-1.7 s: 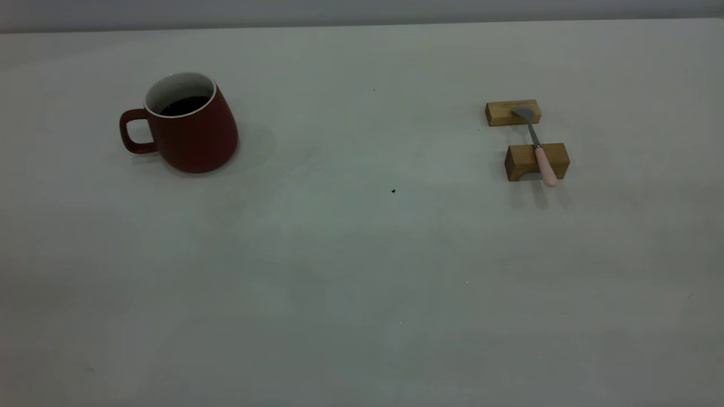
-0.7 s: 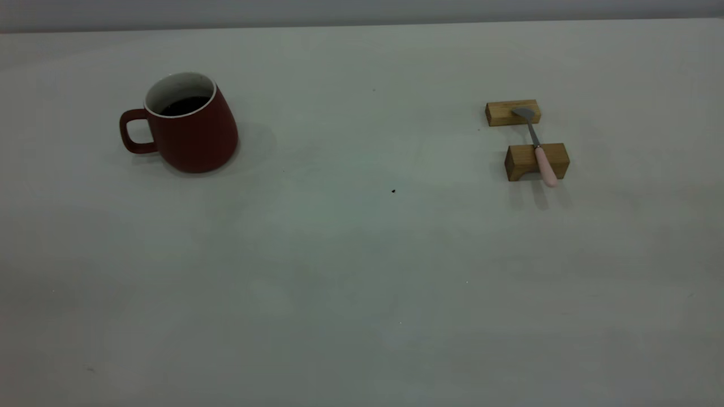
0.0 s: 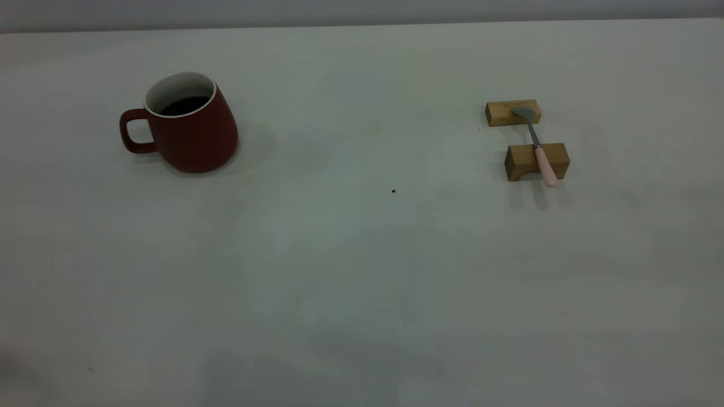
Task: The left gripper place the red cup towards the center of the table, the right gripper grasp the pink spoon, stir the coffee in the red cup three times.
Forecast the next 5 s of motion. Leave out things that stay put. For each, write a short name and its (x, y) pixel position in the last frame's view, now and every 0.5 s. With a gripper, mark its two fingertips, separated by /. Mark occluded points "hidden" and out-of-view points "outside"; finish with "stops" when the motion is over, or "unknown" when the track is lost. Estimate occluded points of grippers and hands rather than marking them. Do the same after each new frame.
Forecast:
red cup: (187, 123) (187, 123) (187, 123) (203, 123) (239, 123) (275, 123) (302, 124) (316, 126) (330, 129) (339, 130) (339, 130)
robot's left gripper: outside outside (74, 27)/(89, 59) (118, 63)/(122, 95) (150, 82)/(149, 114) (214, 81)/(209, 115) (300, 89)/(290, 126) outside/(276, 17) outside outside outside

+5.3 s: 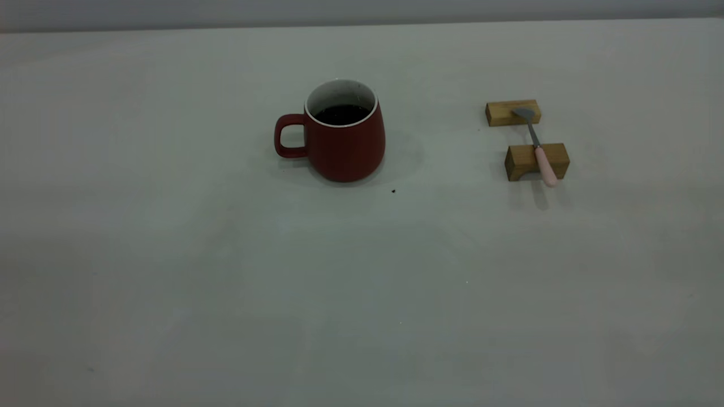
robot's right gripper: outside outside outside outside outside outside (562, 128)/(619, 113) (513, 173)/(562, 159) (527, 178)/(574, 166) (541, 180)/(559, 176) (530, 59)/(543, 59)

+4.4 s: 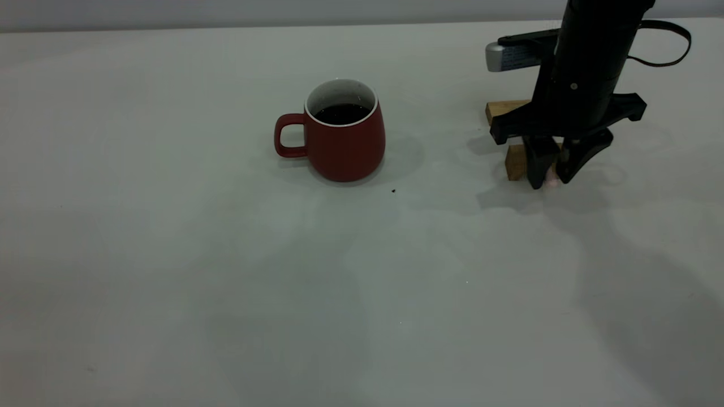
pink-handled spoon: (537, 147) hidden hidden hidden hidden (334, 84) (345, 71) (320, 71) (328, 78) (335, 86) (339, 94)
robot's right gripper: (535, 181)/(562, 175) (541, 80)/(553, 79) outside outside outside (327, 46)/(324, 52) (325, 30)/(323, 38) (300, 32)/(297, 39) (322, 42)/(321, 49) (313, 47)/(313, 57) (323, 54)/(324, 65)

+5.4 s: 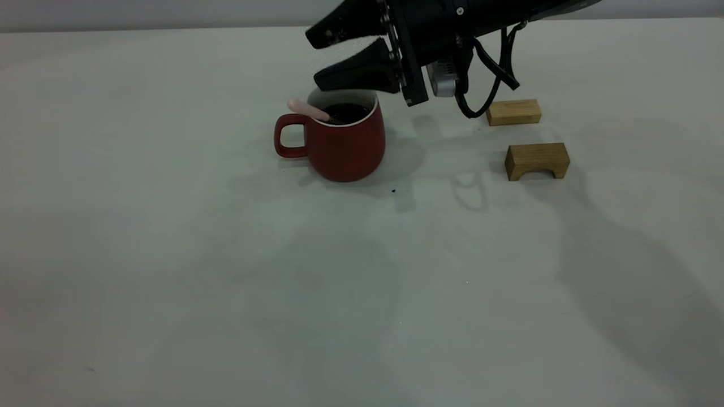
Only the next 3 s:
robot's right gripper: (315, 37)/(323, 81) outside outside outside outside outside outside

